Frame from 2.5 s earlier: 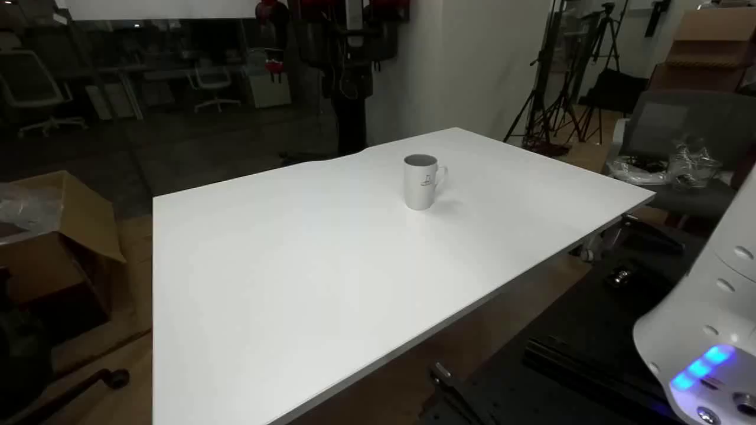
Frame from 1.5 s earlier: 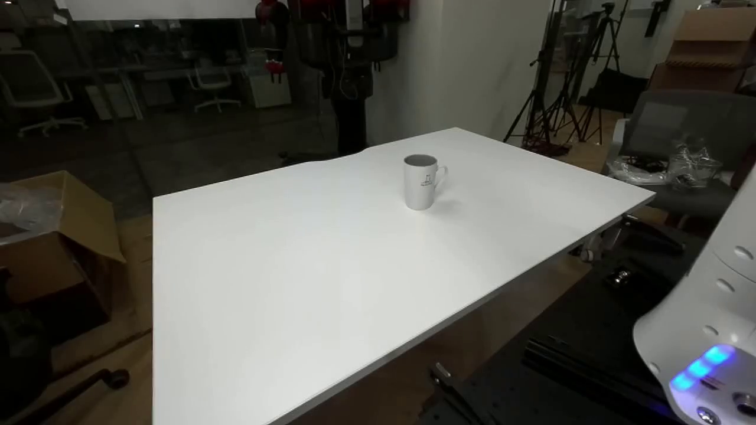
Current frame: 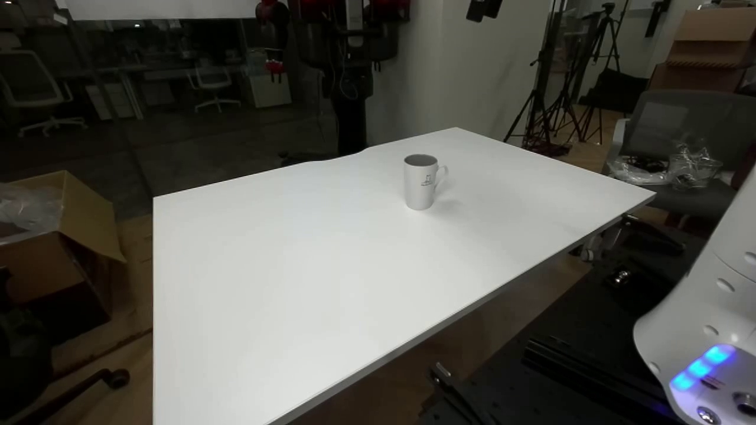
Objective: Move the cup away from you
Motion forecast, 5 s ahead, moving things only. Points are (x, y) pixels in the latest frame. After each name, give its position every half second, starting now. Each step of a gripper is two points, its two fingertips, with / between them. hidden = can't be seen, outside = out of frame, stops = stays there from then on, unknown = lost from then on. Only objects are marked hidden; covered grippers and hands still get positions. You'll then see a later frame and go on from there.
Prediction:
gripper: (487, 14)/(472, 17) (479, 9)/(455, 13) (447, 46)/(415, 51) (464, 76)/(433, 81) (464, 86)/(434, 92) (453, 104)/(434, 112) (444, 111)/(428, 121) (426, 145)/(417, 156) (425, 147)/(417, 159) (409, 149)/(401, 165) (407, 156)/(398, 172)

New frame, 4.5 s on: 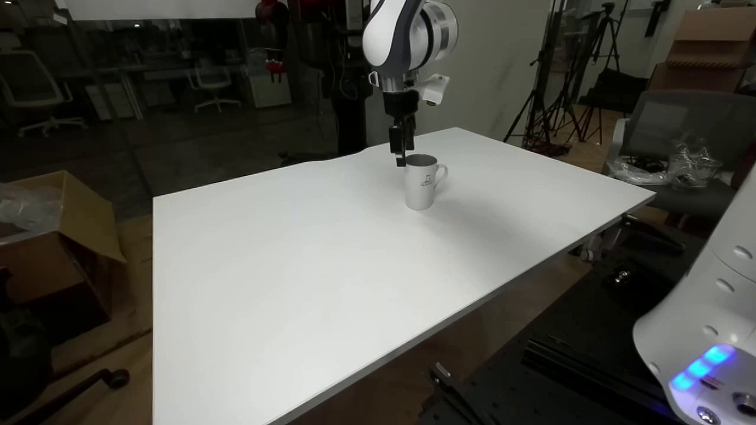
white mug: (422, 182) (422, 182) (422, 182) (421, 183) (422, 183) (423, 184) (424, 184) (423, 183) (394, 170) (382, 165) (382, 164)
gripper: (409, 149)/(401, 164) (407, 157)/(398, 173) (412, 165)/(402, 183) (417, 171)/(411, 180) (422, 172)/(421, 174) (420, 172)/(419, 173) (419, 171)/(419, 172) (419, 171)/(418, 172) (388, 158)/(386, 160) (372, 153)/(370, 154) (371, 152)/(369, 152)

